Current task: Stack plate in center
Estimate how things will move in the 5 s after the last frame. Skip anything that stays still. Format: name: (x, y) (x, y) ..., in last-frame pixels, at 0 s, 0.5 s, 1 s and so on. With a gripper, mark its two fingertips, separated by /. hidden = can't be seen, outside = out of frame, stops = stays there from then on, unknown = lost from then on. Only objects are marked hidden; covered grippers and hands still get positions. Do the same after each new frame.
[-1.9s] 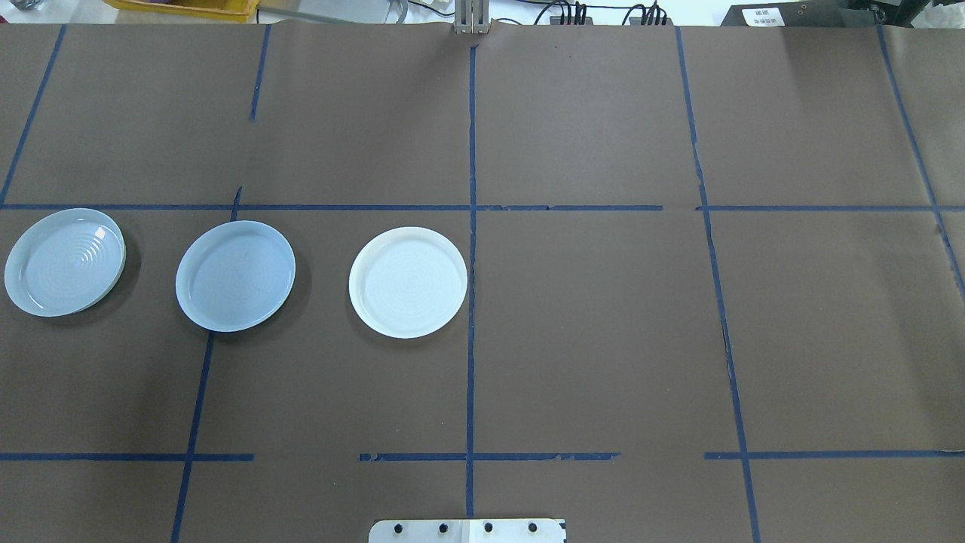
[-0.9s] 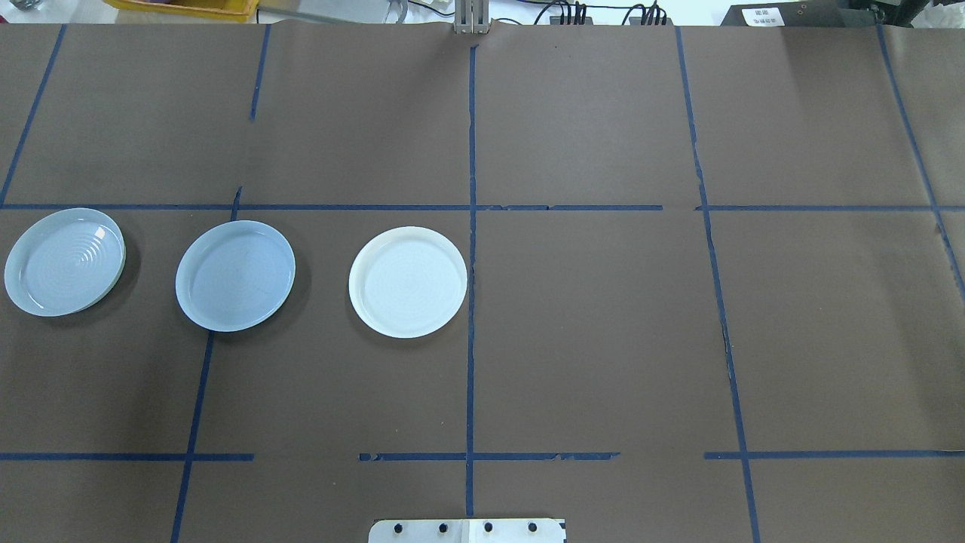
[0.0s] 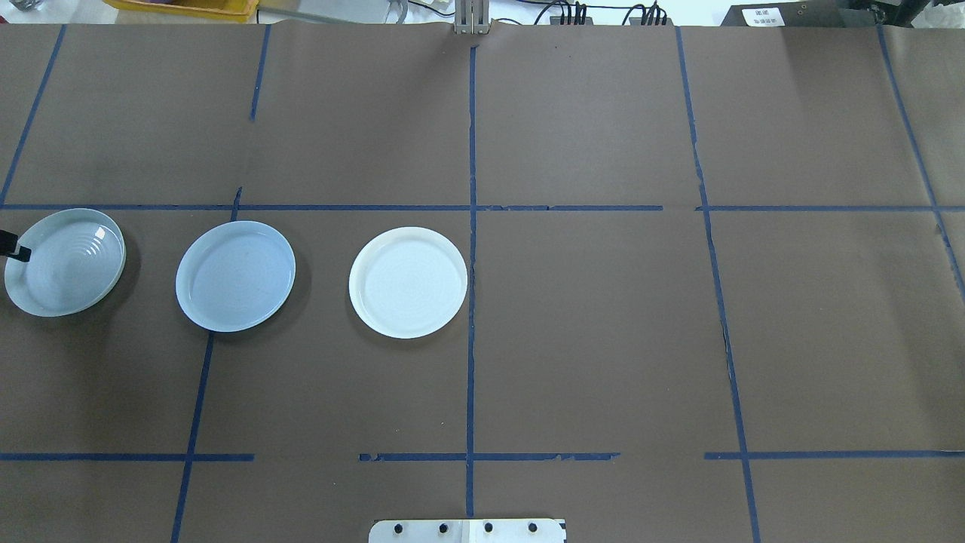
light blue plate: (65, 262) (65, 262) (69, 266) (65, 241) (94, 192) (157, 210) (214, 248) (233, 269) stops
gripper: (30, 255)/(0, 279) (36, 259)/(3, 282) (27, 267)/(11, 278) (18, 245)/(7, 252) (42, 203)/(34, 211) (105, 224)/(97, 230) (159, 255)/(152, 263) (198, 256)/(161, 276) (266, 261)/(213, 290) (345, 271)/(292, 301) (370, 283)/(323, 311)

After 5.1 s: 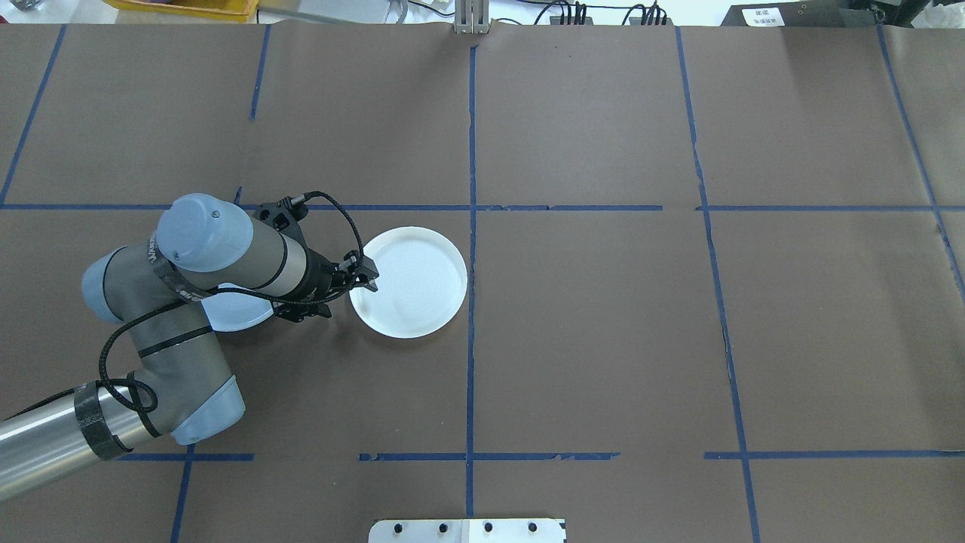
white plate: (409, 282) (409, 282) (409, 281) (405, 272) (297, 257) (231, 268) (222, 272) (233, 273) stops
gripper: (377, 287)/(332, 314) (370, 302)/(353, 313) (364, 305)/(358, 310) (357, 291)/(351, 297) (243, 264)/(237, 270) (178, 269)/(171, 275) (169, 270)/(161, 276) (176, 269)/(151, 276) (79, 224)/(29, 231) outside outside

